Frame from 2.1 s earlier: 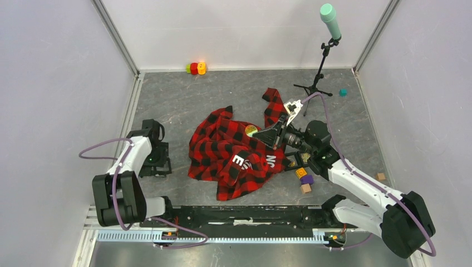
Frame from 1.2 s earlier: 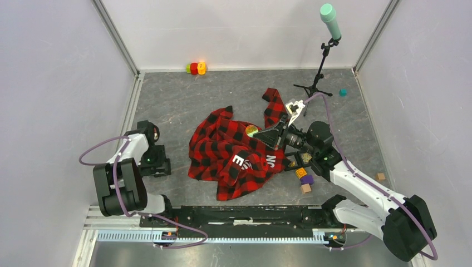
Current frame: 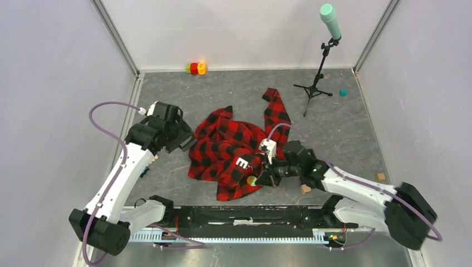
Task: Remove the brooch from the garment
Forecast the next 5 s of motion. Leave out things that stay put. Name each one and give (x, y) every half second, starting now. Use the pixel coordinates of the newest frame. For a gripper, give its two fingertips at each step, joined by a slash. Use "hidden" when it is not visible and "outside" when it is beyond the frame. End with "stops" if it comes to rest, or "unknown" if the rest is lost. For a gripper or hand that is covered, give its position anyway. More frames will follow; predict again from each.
red and black plaid shirt: (238, 150) (228, 132) (218, 112) stops
round yellow-green brooch: (251, 181) hidden (228, 116) (257, 139) (262, 163) (260, 168) (257, 174) (254, 178) stops
small black square display box: (186, 141) (187, 136) (212, 141) (238, 155) (245, 165) (250, 174) stops
robot's left gripper: (179, 144)/(191, 133) (172, 140)/(187, 136) (201, 138)/(213, 139) (233, 155)/(243, 164) (237, 159)/(246, 172) (243, 167)/(250, 181) (244, 168)/(250, 182) stops
robot's right gripper: (255, 182)/(255, 182) (212, 137)/(212, 137) (234, 111)/(234, 111) (262, 148)/(262, 148) (266, 165)/(266, 165) (263, 169)/(263, 169) (258, 177)/(258, 177) (256, 180)/(256, 180) (255, 178)/(255, 178) stops

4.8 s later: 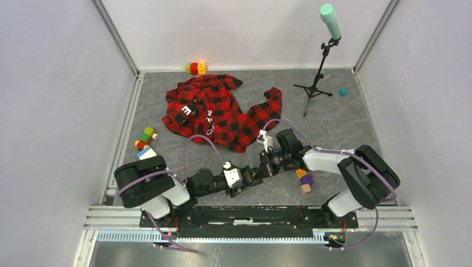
round yellow-green brooch: (251, 177) (251, 177) (250, 177) (250, 177) (250, 178) hidden hidden hidden hidden hidden (263, 162)
small black square display box: (251, 177) (251, 177) (251, 177) (251, 177) (252, 177) (254, 174) (258, 170) (263, 166) stops
robot's left gripper: (245, 170)/(251, 185) (245, 171)/(250, 185) (245, 171)/(250, 185) (245, 171)/(250, 186) (247, 171)/(251, 186) (249, 167)/(254, 182) (254, 163)/(260, 177) (257, 157)/(265, 173) (241, 140)/(254, 156) (177, 134)/(198, 134) (157, 135)/(176, 130)
robot's right gripper: (255, 178)/(255, 178) (254, 177)/(254, 177) (254, 179)/(254, 179) (254, 178)/(256, 176) (260, 169)/(264, 167) (272, 158)/(276, 156) (287, 146)/(292, 145) (294, 140)/(299, 139) (301, 129)/(313, 127) (312, 133)/(335, 132) (317, 131)/(339, 131)

